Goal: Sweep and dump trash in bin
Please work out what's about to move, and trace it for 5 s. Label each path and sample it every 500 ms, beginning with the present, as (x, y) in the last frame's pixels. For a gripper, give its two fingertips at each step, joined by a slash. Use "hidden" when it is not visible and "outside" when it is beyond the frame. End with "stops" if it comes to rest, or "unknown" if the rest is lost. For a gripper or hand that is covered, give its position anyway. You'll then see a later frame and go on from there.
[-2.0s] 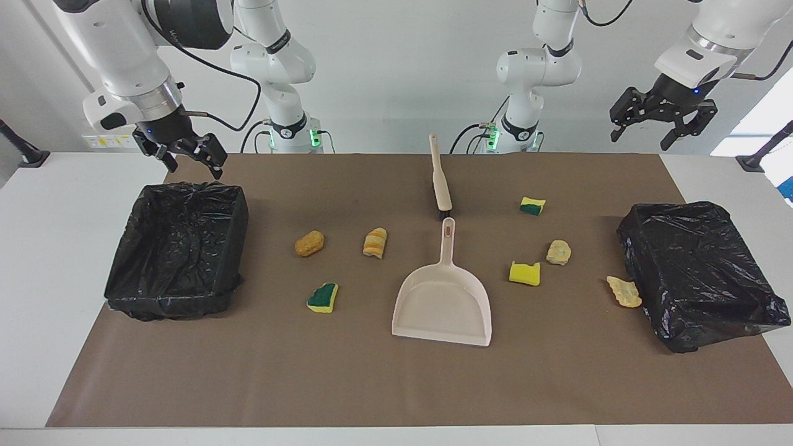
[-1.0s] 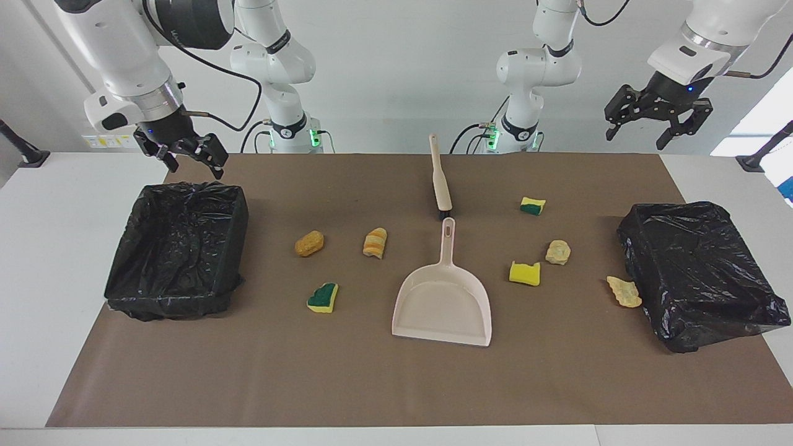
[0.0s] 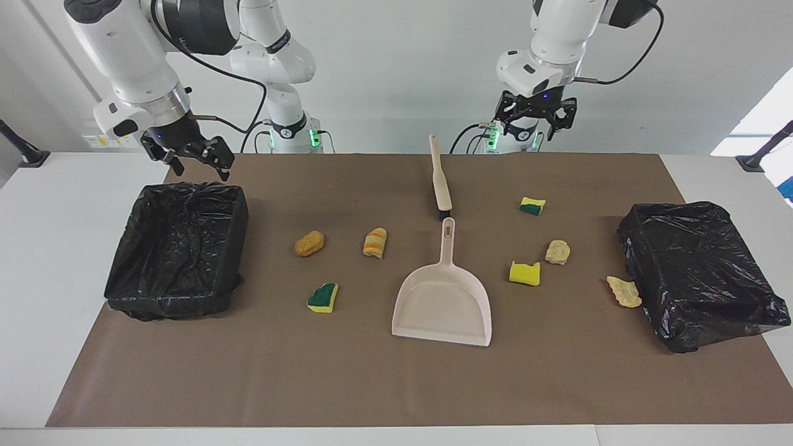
beige hand brush: (440, 180) (440, 180) (440, 180) (440, 180) (438, 180) (442, 181) (473, 182) (503, 179) (532, 173) (555, 199) (587, 230)
small yellow-green sponge: (532, 206) (532, 206) (532, 206) (532, 206) (532, 206) (532, 206) (532, 206) (532, 206) (532, 206) (537, 218) (565, 251)
robot's left gripper: (507, 133)/(548, 137) (458, 140)/(493, 144) (434, 144)/(464, 148) (423, 154)/(451, 156) (426, 155)/(446, 157) (431, 157)/(439, 157) (466, 152)/(475, 152) (508, 147)/(516, 150) (551, 146)/(558, 152) (572, 174)/(579, 181) (608, 211)/(616, 218)
robot's right gripper: (183, 173)/(225, 178) (209, 200)/(250, 201) (286, 245)/(324, 247) (335, 249)/(371, 254) (334, 250)/(371, 254) (334, 250)/(371, 254) (344, 249)/(380, 255) (389, 235)/(424, 240) (422, 240)/(456, 246) (427, 242)/(456, 247) (431, 243)/(455, 245)

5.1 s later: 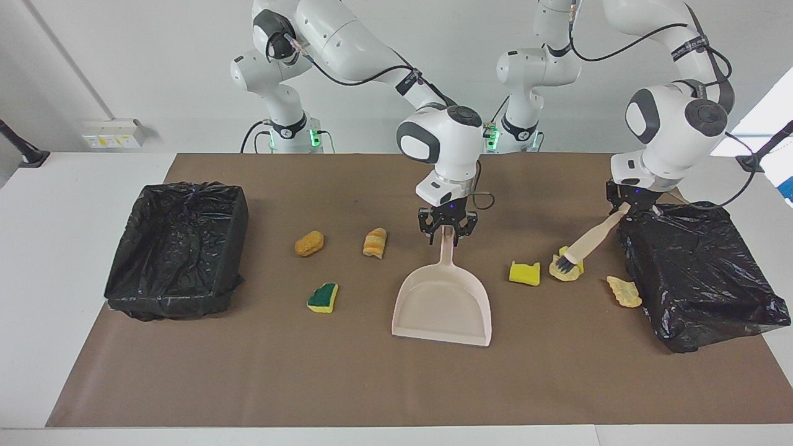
beige dustpan: (442, 295) (444, 292) (446, 287) (434, 270) (423, 270) (412, 270) (417, 269) (429, 269) stops
beige hand brush: (593, 237) (622, 241) (646, 243) (630, 248) (620, 250) (595, 244) (592, 238) (621, 252) (630, 260) (625, 263) (596, 258)
small yellow-green sponge: (571, 259) (575, 253) (575, 254) (575, 254) (575, 254) (571, 254) (559, 256) stops
pale round food piece: (563, 268) (564, 263) (565, 264) (565, 264) (565, 264) (563, 264) (553, 268) stops
flat tan bread piece: (623, 291) (623, 291) (623, 291) (623, 291) (623, 291) (614, 291) (622, 286) (617, 287) (616, 287) (612, 284) (588, 279)
robot's left gripper: (615, 213)/(623, 220) (620, 207)/(631, 210) (629, 209)/(640, 208) (614, 214)/(625, 213) (606, 214)/(617, 212) (584, 211)/(594, 211) (583, 202)/(593, 202) (602, 213)/(613, 212) (612, 228)/(623, 226) (612, 233)/(622, 230) (574, 226)/(584, 224)
robot's right gripper: (432, 243)/(455, 245) (435, 244)/(447, 244) (421, 235)/(432, 233) (396, 221)/(405, 215) (376, 240)/(382, 231) (365, 255)/(366, 245) (370, 263)/(370, 253) (381, 262)/(382, 252) stops

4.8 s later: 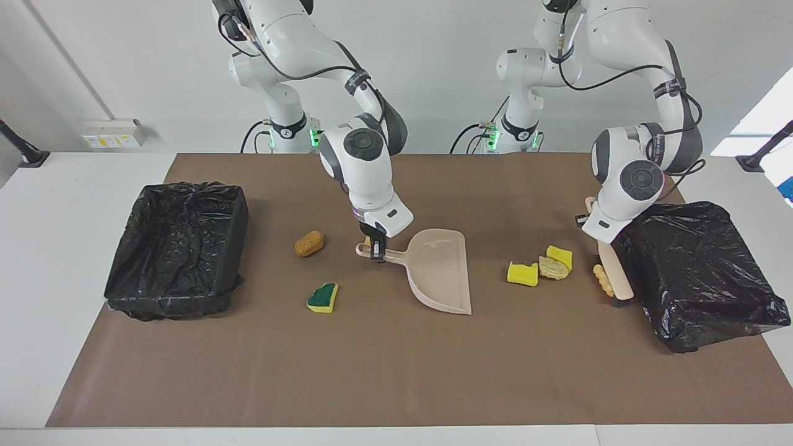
beige dustpan: (429, 269) (429, 269) (430, 269) (435, 268) (437, 269) (437, 269) (432, 272) (408, 273) (362, 267) (297, 263) (224, 256)
beige hand brush: (611, 259) (571, 256) (532, 254) (486, 247) (471, 241) (465, 234) (468, 215) (471, 183) (450, 163) (433, 163) (429, 165)
small yellow-green sponge: (559, 256) (544, 254) (509, 249) (471, 241) (456, 238) (451, 245) (451, 250) (432, 249) (390, 243) (330, 240) (261, 234)
yellow sponge: (523, 274) (511, 277) (489, 287) (471, 294) (455, 292) (451, 291) (446, 294) (423, 296) (377, 291) (310, 290) (240, 282)
pale round food piece: (553, 268) (537, 269) (499, 270) (456, 271) (448, 263) (446, 262) (441, 264) (418, 265) (373, 259) (307, 256) (239, 249)
flat tan bread piece: (603, 280) (563, 278) (522, 274) (470, 268) (437, 274) (430, 275) (425, 278) (402, 279) (355, 274) (288, 271) (219, 264)
robot's left gripper: (594, 226)/(604, 225) (552, 225)/(561, 224) (519, 222)/(528, 221) (469, 214)/(478, 215) (455, 206)/(464, 206) (454, 198)/(464, 199) (453, 185)/(462, 186) (460, 149)/(470, 148) (438, 137)/(446, 136) (423, 138)/(431, 137) (420, 141)/(428, 141)
robot's right gripper: (381, 262)/(382, 252) (381, 262)/(382, 252) (381, 262)/(382, 252) (391, 259)/(392, 249) (390, 261)/(391, 251) (389, 261)/(390, 251) (386, 263)/(387, 253) (364, 265)/(366, 255) (304, 257)/(307, 246) (234, 258)/(238, 246) (160, 251)/(165, 240)

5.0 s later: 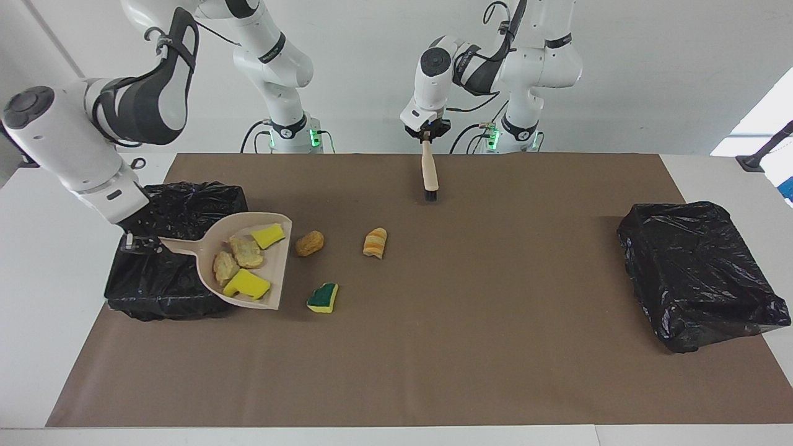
beige dustpan: (230, 258) (160, 233) (140, 226) (115, 205) (115, 195) (177, 218) (252, 259) (322, 296) (374, 315) (416, 311) (442, 308)
small yellow-green sponge: (268, 235) (195, 215) (191, 216) (195, 219) (199, 224) stops
yellow sponge: (247, 284) (170, 259) (171, 262) (192, 268) stops
pale round food piece: (245, 251) (173, 227) (172, 230) (185, 240) stops
flat tan bread piece: (226, 266) (150, 243) (150, 243) (171, 253) stops
robot's left gripper: (420, 141)/(428, 141) (419, 143)/(427, 143) (421, 144)/(429, 145) (416, 147)/(433, 148) (410, 150)/(439, 153) (456, 155)/(490, 159) (532, 144)/(572, 150) (572, 135)/(617, 141) (580, 138)/(625, 143) (586, 138)/(632, 142) (593, 139)/(639, 143)
robot's right gripper: (167, 253)/(171, 241) (88, 225)/(94, 213) (68, 209)/(73, 196) (46, 180)/(52, 168) (39, 163)/(46, 150) (108, 184)/(116, 173) (202, 208)/(212, 198) (274, 247)/(286, 240) (349, 259)/(361, 256) (417, 258)/(428, 257) (425, 255)/(439, 254)

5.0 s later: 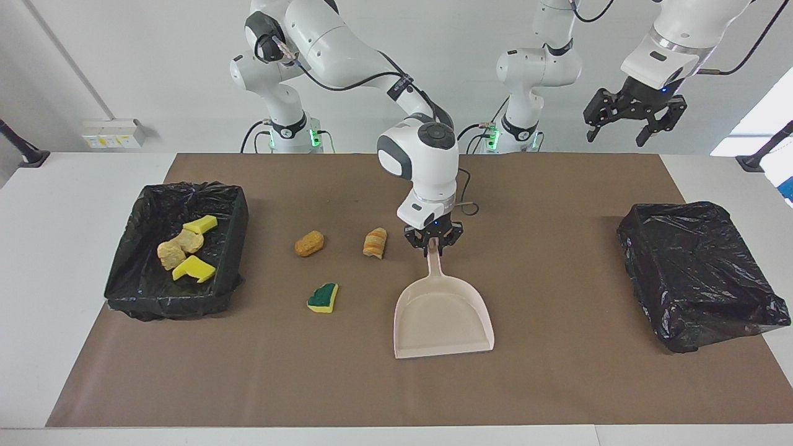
beige dustpan: (442, 308) (442, 306) (442, 306) (442, 306) (442, 306) (442, 306) (442, 306) (442, 306) (444, 305) (459, 286) (472, 253)
beige hand brush: (428, 171) (428, 171) (428, 171) (428, 171) (428, 171) (426, 172) (425, 173) (418, 183) (398, 195) (364, 206) (322, 222)
robot's left gripper: (592, 139)/(638, 143) (600, 140)/(646, 143) (580, 156)/(625, 160) (490, 214)/(530, 215) (435, 247)/(471, 246) (422, 260)/(456, 259) (417, 265)/(450, 263) (420, 266)/(448, 265) (431, 270)/(443, 270) (469, 247)/(481, 251) (502, 218)/(510, 226)
robot's right gripper: (426, 255)/(439, 254) (391, 228)/(427, 230) (395, 187)/(429, 190) (403, 162)/(434, 162) (416, 154)/(445, 155) (414, 152)/(439, 153) (423, 155)/(431, 155) (420, 160)/(427, 161) (400, 177)/(408, 178) (359, 180)/(367, 181) (317, 194)/(326, 194)

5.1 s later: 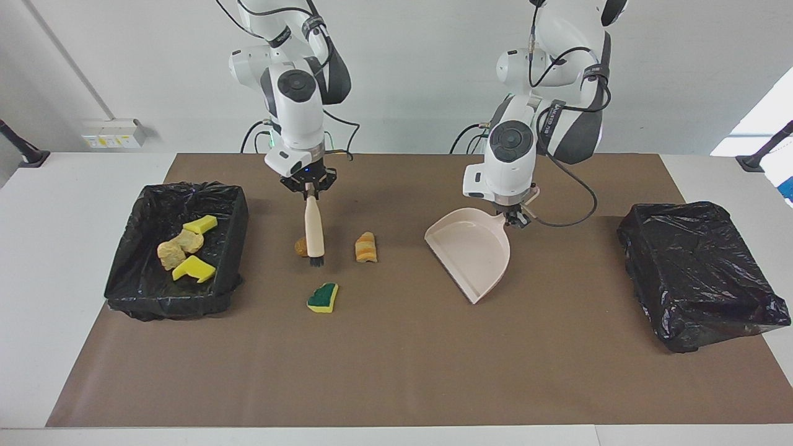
beige dustpan: (475, 247) (456, 234) (446, 237) (443, 237) (441, 238) (438, 238) (439, 241) (445, 241) stops
beige hand brush: (313, 225) (275, 240) (301, 241) (342, 242) (387, 238) (393, 230) (336, 232) (289, 262) (347, 258) (403, 238) (434, 224)
striped croissant piece: (365, 248) (365, 248) (365, 248) (376, 250) (416, 259) (426, 263) (424, 264) (432, 266) (435, 264) (450, 254) (465, 247)
brown nugget: (310, 243) (310, 243) (320, 243) (358, 244) (406, 244) (427, 242) (426, 243) (433, 245) (436, 243) (447, 230) (454, 224)
green-topped yellow sponge: (322, 297) (322, 297) (322, 297) (322, 297) (322, 297) (322, 297) (322, 297) (322, 297) (372, 274) (420, 247) (446, 228)
robot's left gripper: (501, 214)/(509, 223) (484, 204)/(490, 212) (475, 209)/(480, 217) (472, 211)/(477, 219) (470, 212)/(475, 220) (468, 215)/(473, 223) (469, 218)/(474, 226) (475, 219)/(480, 227) (478, 216)/(483, 224) stops
robot's right gripper: (306, 199)/(315, 198) (267, 214)/(276, 213) (296, 214)/(304, 213) (340, 220)/(348, 220) (400, 213)/(408, 213) (399, 201)/(407, 201) (327, 201)/(336, 201) (264, 233)/(274, 231) (328, 237)/(336, 233) (379, 217)/(387, 213) (412, 202)/(419, 197)

